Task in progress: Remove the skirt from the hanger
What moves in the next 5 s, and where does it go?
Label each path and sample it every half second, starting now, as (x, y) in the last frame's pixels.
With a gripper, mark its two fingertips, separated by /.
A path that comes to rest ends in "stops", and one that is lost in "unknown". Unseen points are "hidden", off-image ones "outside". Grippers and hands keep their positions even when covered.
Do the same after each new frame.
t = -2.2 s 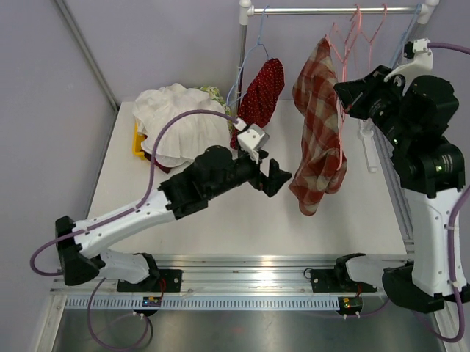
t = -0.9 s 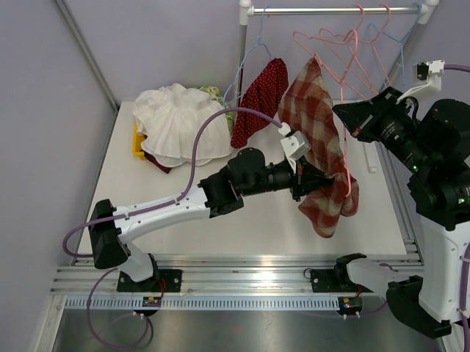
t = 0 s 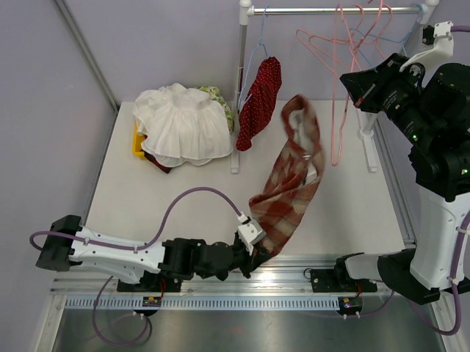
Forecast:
red plaid skirt: (290, 180) (277, 211) (273, 216) (271, 215) (252, 199) (200, 159) (147, 125) (154, 121) stops
pink wire hanger: (346, 71) (336, 77) (321, 79) (309, 59) (305, 57) (308, 61) (307, 57) (308, 58) (304, 58) (303, 61) (304, 63)
blue wire hanger: (253, 65) (258, 66) (263, 66) (267, 66) (271, 65) (273, 65) (275, 65) (272, 65) (270, 65) (268, 63) (273, 62)
robot's left gripper: (271, 254)/(271, 254) (266, 253)/(266, 253) (264, 250)/(264, 250) (249, 242)/(249, 242) (228, 203)/(228, 203) (153, 35)/(153, 35) (174, 78)/(180, 78) (168, 97)/(194, 95) (170, 158)/(198, 159) (161, 179)/(189, 180) (164, 179)/(192, 181)
robot's right gripper: (346, 76)/(346, 76) (332, 70)/(332, 70) (323, 95)/(323, 95) (302, 54)/(302, 54) (299, 65)/(305, 67) (302, 96)/(326, 105) (300, 114)/(324, 122) (299, 87)/(322, 88) (265, 55)/(286, 57) (254, 67)/(254, 67) (264, 52)/(264, 52)

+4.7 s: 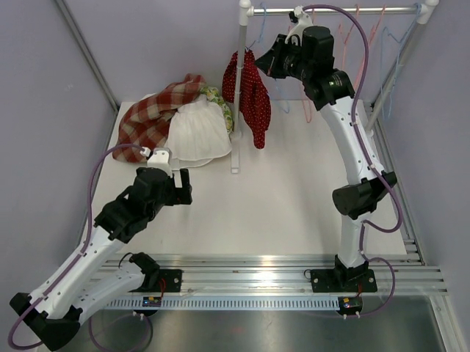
red polka-dot skirt: (248, 94) (267, 95) (269, 104) (281, 114) (286, 117) (283, 124) (262, 156) (266, 212) stops
pink wire hanger: (304, 62) (303, 64) (308, 76) (309, 68) (306, 68) (305, 66) (306, 70) (310, 60) (312, 69) (303, 70) (309, 73)
blue wire hanger: (267, 62) (279, 63) (297, 80) (309, 88) (320, 92) (320, 92) (316, 85) (316, 53) (334, 69) (313, 107) (289, 77)
robot's left gripper: (162, 186)/(190, 187) (180, 156)/(207, 160) (235, 132)/(255, 144) (258, 116)/(278, 130) (284, 122)/(294, 130) (271, 158)/(271, 158) (248, 227)/(248, 227) (243, 244)/(243, 244) stops
robot's right gripper: (257, 63)/(257, 63) (270, 66)/(270, 66) (286, 78)/(286, 78) (295, 85)/(295, 85) (306, 89)/(306, 89) (309, 93)/(309, 93) (310, 73)/(310, 73) (299, 52)/(299, 52) (323, 73)/(323, 73) (304, 112)/(304, 112) (280, 80)/(280, 80)

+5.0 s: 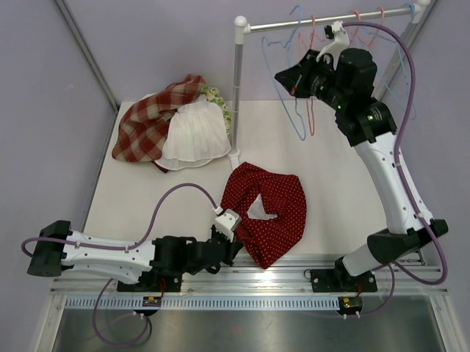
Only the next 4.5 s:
red polka-dot skirt: (266, 212) (253, 197) (199, 121) (182, 110) (180, 124) stops
robot's left gripper: (243, 243)/(243, 243) (236, 225)/(236, 225) (185, 60)/(185, 60) (166, 49)/(167, 49) (172, 116)/(191, 111) (155, 84)/(180, 76) (151, 159)/(179, 157) (138, 186)/(166, 184) (142, 186)/(169, 184) (143, 186)/(170, 184)
robot's right gripper: (278, 76)/(278, 76) (269, 79)/(269, 79) (281, 90)/(307, 93) (283, 127)/(306, 129) (289, 129)/(313, 131) (295, 133)/(319, 135) (302, 163)/(324, 163) (315, 175)/(339, 178) (327, 177)/(354, 180) (327, 178)/(353, 181)

